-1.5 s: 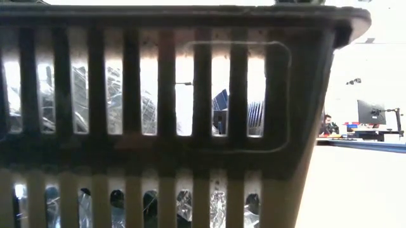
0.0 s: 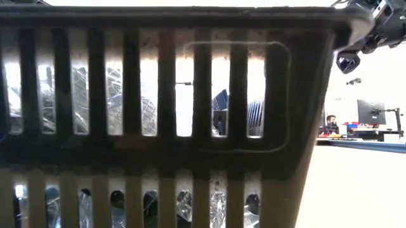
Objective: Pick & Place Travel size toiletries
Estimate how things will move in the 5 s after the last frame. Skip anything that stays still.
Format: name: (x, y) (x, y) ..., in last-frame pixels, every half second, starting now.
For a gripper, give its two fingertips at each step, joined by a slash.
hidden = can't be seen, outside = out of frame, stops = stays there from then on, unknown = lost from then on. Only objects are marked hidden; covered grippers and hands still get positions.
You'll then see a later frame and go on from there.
right gripper: (304, 51)/(311, 56) (302, 55)/(308, 62) (299, 60)/(305, 67) (297, 62)/(303, 71) (296, 56)/(301, 63) (298, 54)/(301, 60) stops

